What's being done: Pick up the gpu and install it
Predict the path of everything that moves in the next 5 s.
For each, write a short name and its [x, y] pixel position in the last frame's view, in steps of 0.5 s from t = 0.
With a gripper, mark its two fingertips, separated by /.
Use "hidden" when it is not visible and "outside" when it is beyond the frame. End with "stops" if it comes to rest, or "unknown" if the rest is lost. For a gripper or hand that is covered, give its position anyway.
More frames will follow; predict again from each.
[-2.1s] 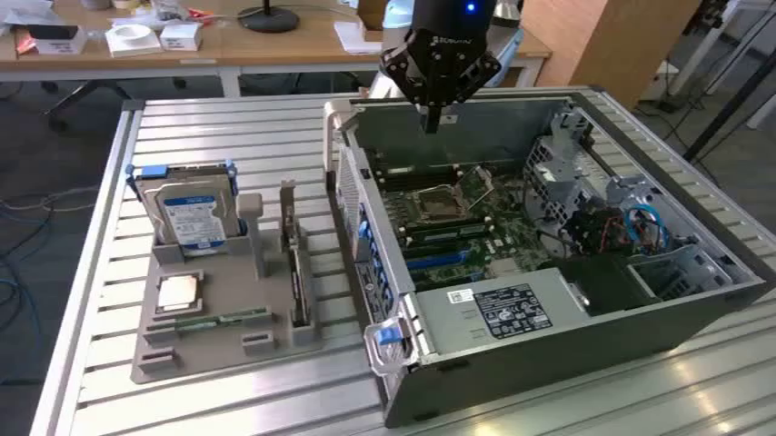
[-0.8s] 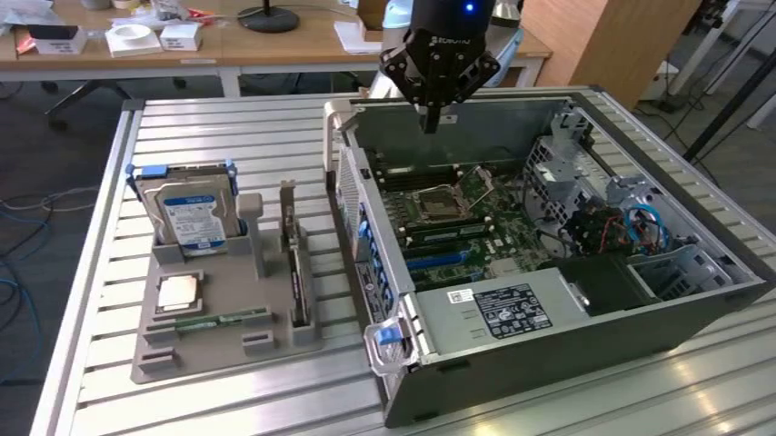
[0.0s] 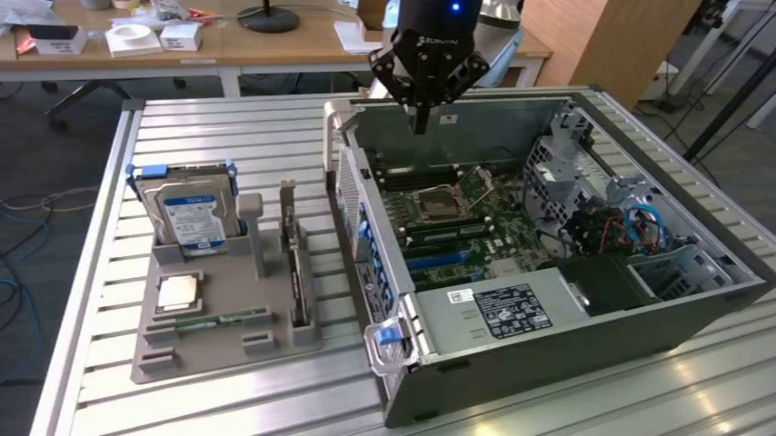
gripper: [415, 130]/[415, 130] [406, 131]/[406, 131] [396, 131]/[396, 131] [386, 132]/[385, 132] [374, 133]/[374, 133] [361, 134]/[361, 134] [347, 136]/[347, 136] [335, 137]/[335, 137] [324, 138]/[324, 138] [314, 139]/[313, 139] [301, 140]/[301, 140]

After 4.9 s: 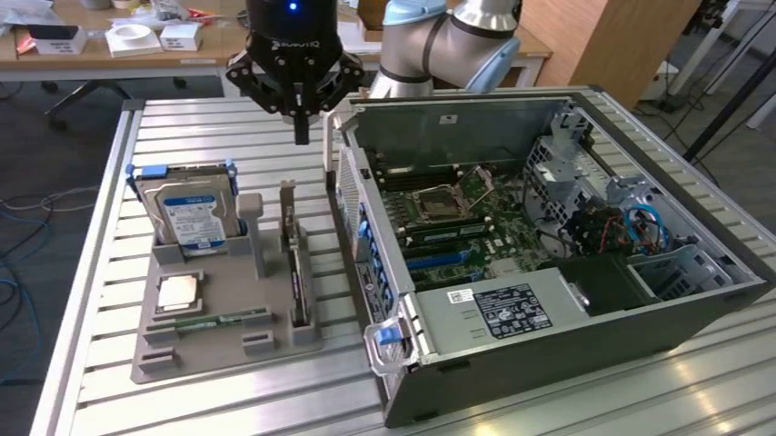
gripper: [304, 140]/[303, 140] [293, 141]/[293, 141] [292, 141]/[292, 141] [292, 141]/[292, 141] [292, 144]/[292, 144] [293, 149]/[293, 149] [294, 156]/[294, 156] [294, 161]/[294, 162] [293, 166]/[293, 166] [292, 171]/[292, 171] [292, 175]/[291, 175]

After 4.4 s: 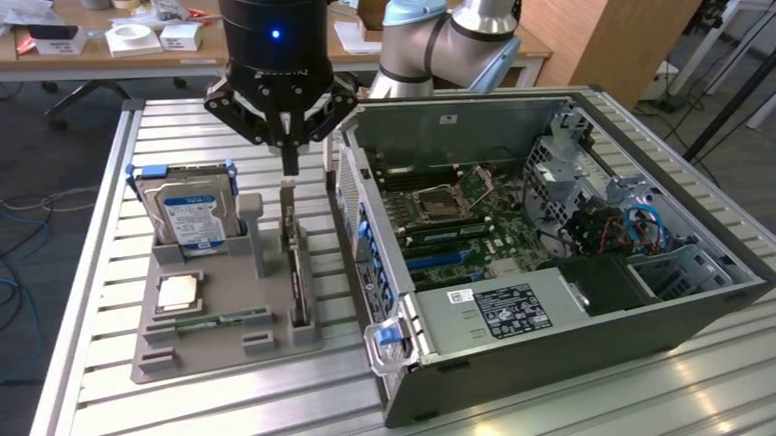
gripper: [292, 170]/[292, 170] [292, 174]/[291, 174] [291, 177]/[291, 177] [291, 179]/[291, 179] [291, 179]/[291, 179] [291, 179]/[291, 179] [291, 179]/[290, 179] [301, 179]/[281, 180] [307, 178]/[274, 180] [307, 181]/[275, 183] [307, 187]/[276, 189]

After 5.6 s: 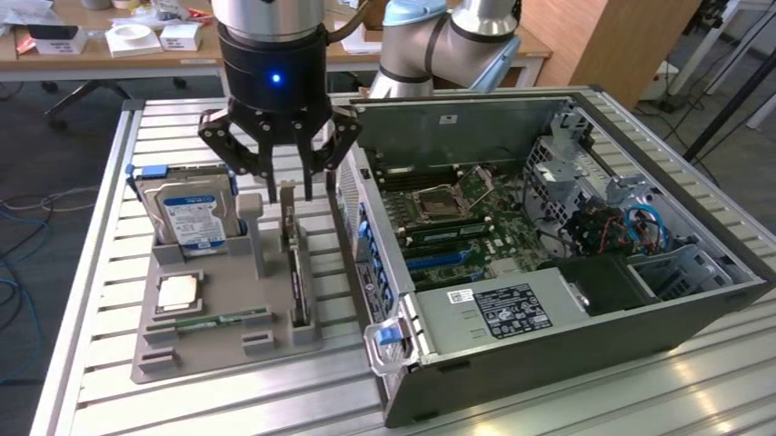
gripper: [308, 195]/[277, 197] [308, 201]/[277, 203] [308, 207]/[278, 209] [308, 213]/[279, 215] [308, 218]/[279, 220] [309, 223]/[280, 226] [309, 229]/[281, 231] [309, 234]/[281, 236] [309, 239]/[282, 241] [310, 243]/[283, 246] [310, 248]/[283, 250]

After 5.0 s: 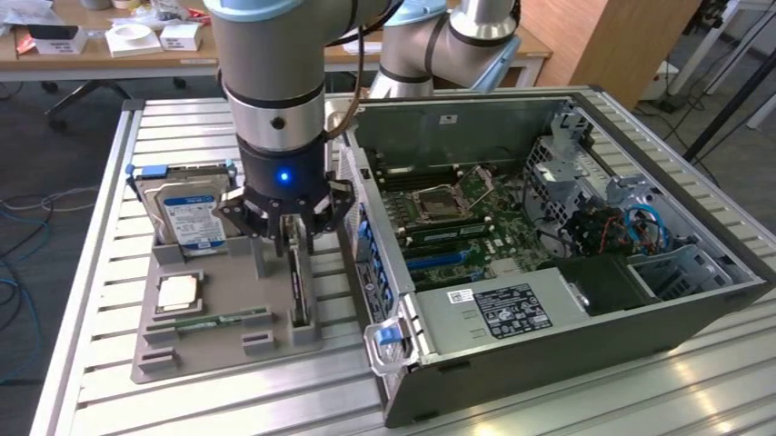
gripper: [310, 248]/[283, 250] [310, 249]/[283, 252] [310, 251]/[284, 253] [310, 254]/[284, 257] [310, 257]/[284, 260] [310, 260]/[285, 263] stops

